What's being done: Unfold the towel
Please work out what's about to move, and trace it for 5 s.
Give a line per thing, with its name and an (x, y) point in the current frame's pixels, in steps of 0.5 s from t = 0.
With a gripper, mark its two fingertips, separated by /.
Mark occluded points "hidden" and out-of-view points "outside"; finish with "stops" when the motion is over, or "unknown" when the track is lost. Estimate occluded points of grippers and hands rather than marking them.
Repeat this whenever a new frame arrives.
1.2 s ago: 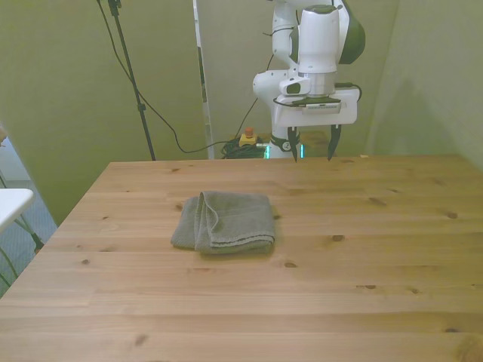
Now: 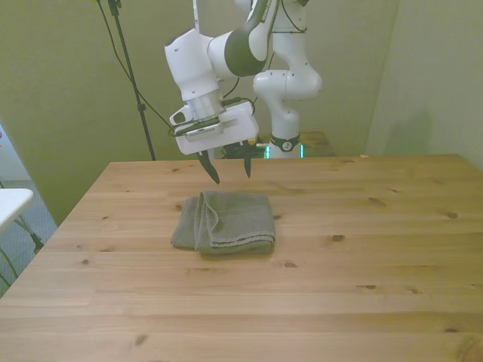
grey towel: (225, 222) (225, 222) (225, 222) (225, 222) (225, 222) (224, 222) (226, 220) (230, 216) (235, 215) (240, 216) (245, 217)
gripper: (218, 180)/(247, 174) (199, 193)/(224, 182) (196, 205)/(223, 190) (201, 214)/(227, 199) (208, 212)/(222, 204) (212, 210)/(217, 207) (218, 198)/(218, 198) (247, 192)/(247, 192) (268, 176)/(268, 176) (291, 172)/(291, 172) (298, 180)/(298, 180)

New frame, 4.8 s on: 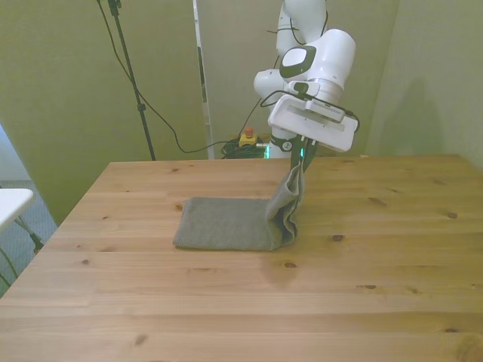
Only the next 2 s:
grey towel: (243, 216) (247, 219) (254, 221) (263, 222) (263, 223)
gripper: (297, 174)/(297, 174) (301, 187)/(301, 187) (305, 190)/(315, 194) (317, 191)/(342, 198) (321, 177)/(352, 184)

